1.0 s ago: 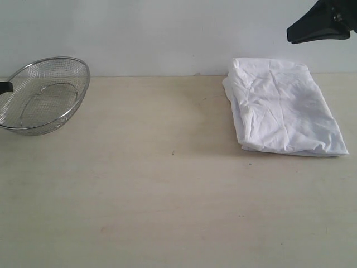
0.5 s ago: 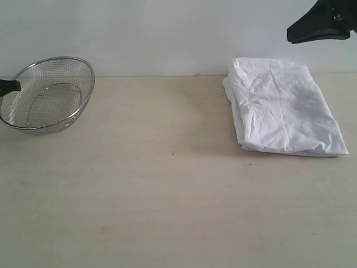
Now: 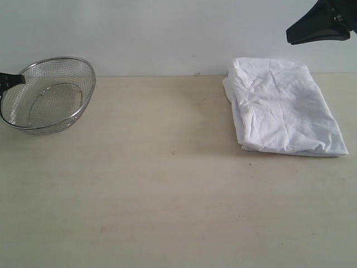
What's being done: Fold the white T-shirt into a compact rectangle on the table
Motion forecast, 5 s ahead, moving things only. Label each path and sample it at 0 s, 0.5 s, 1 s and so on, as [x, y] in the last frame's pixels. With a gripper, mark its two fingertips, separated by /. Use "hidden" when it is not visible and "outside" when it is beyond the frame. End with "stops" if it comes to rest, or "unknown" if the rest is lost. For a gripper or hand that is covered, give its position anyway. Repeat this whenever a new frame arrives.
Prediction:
wire mesh basket: [49, 95] [53, 95] [62, 95] [64, 95] stops
robot's left gripper: [1, 87]/[3, 87] [5, 87]/[6, 86] [17, 83]/[18, 83] outside outside outside outside outside outside outside outside
robot's right gripper: [290, 36]/[290, 36] [290, 36]/[290, 36] [290, 36]/[290, 36] [291, 34]/[291, 34] outside outside stops

